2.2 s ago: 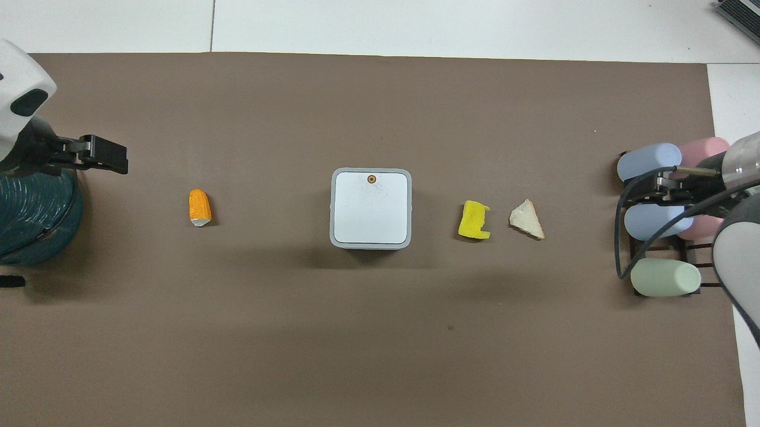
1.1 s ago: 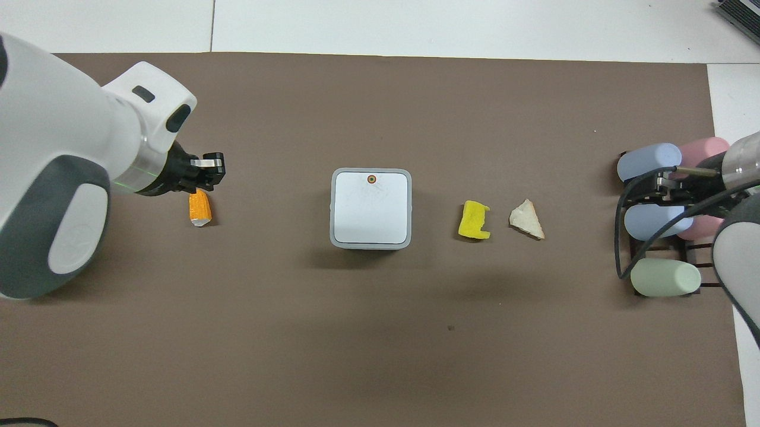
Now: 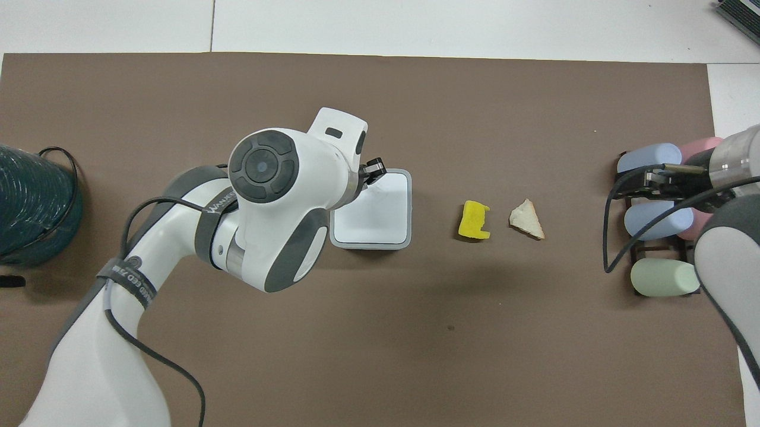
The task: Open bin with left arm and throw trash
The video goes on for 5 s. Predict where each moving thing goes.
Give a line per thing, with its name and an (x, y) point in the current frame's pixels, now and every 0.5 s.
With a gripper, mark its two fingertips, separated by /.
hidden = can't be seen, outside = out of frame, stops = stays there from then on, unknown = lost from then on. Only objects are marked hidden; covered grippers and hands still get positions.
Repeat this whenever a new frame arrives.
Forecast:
white bin lid: (370, 208) (370, 208) (370, 208) (370, 220) (370, 234) stops
orange piece with white end: hidden (199, 208) hidden hidden (199, 208) (199, 208) (199, 208) (200, 207) (200, 205) (198, 194) (245, 191)
beige sponge wedge: (527, 219) (527, 219) (527, 219) (528, 218) (528, 215) (529, 210) (522, 186) (454, 169) (392, 184) (380, 194) (378, 200)
robot's left gripper: (362, 181)/(362, 182) (374, 195)/(374, 195) (369, 196)/(369, 196) (280, 168)/(279, 168) (221, 164)/(201, 170) (220, 188)/(180, 195) (212, 197)/(174, 201) (217, 201)/(183, 205) (212, 205)/(196, 206) (204, 191)/(187, 192) (257, 184)/(239, 188)
robot's right gripper: (674, 200)/(616, 192) (606, 198)/(559, 193) (569, 213)/(528, 220) (557, 217)/(522, 235) (543, 220)/(528, 228) (540, 218)/(533, 222) (531, 193)/(528, 194) (456, 182)/(452, 182) (394, 200)/(389, 200) (404, 201)/(371, 200) (445, 181)/(403, 183)

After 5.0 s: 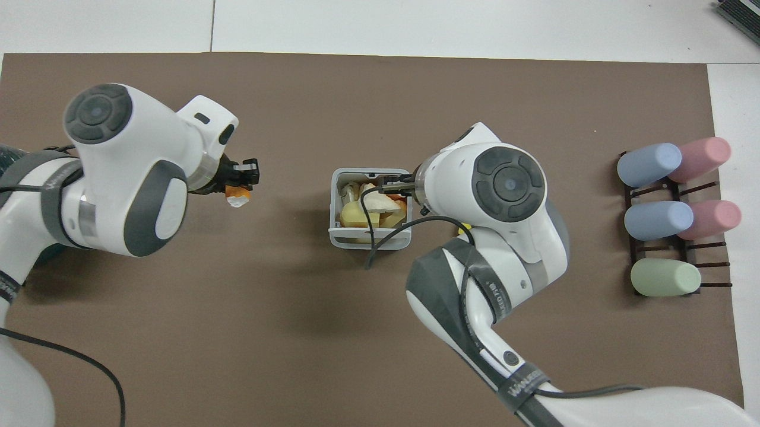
orange piece with white end: (236, 190) (321, 198) hidden hidden (349, 195) stops
yellow sponge piece: (474, 221) (474, 221) (473, 220) (466, 207) (451, 191) (392, 193) (388, 204) (391, 210) stops
robot's left gripper: (247, 183)/(229, 187) (331, 187)/(314, 193) (374, 195)/(353, 203) (379, 182)/(332, 199) (298, 158)/(249, 177) (221, 160)/(168, 169) (171, 157)/(114, 164) (163, 160)/(103, 167) (170, 161)/(110, 167) stops
robot's right gripper: (437, 185)/(395, 185) (492, 191)/(454, 197) (484, 217)/(453, 222) (469, 212)/(467, 212) (451, 190)/(449, 190) (389, 196)/(386, 195) (396, 205)/(365, 200) (435, 190)/(387, 180) (537, 176)/(485, 165) (623, 185)/(562, 179) (653, 183)/(589, 179)

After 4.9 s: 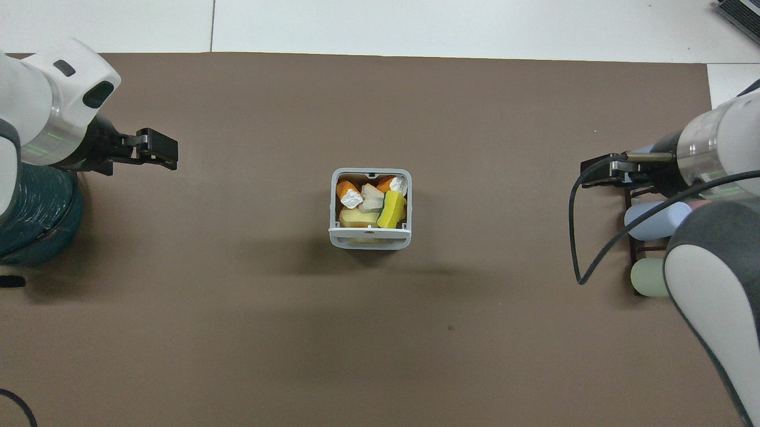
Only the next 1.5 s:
robot's right gripper: (650, 185)/(586, 181) (654, 181)/(590, 177) (662, 188)/(598, 182) (668, 194)/(603, 188)

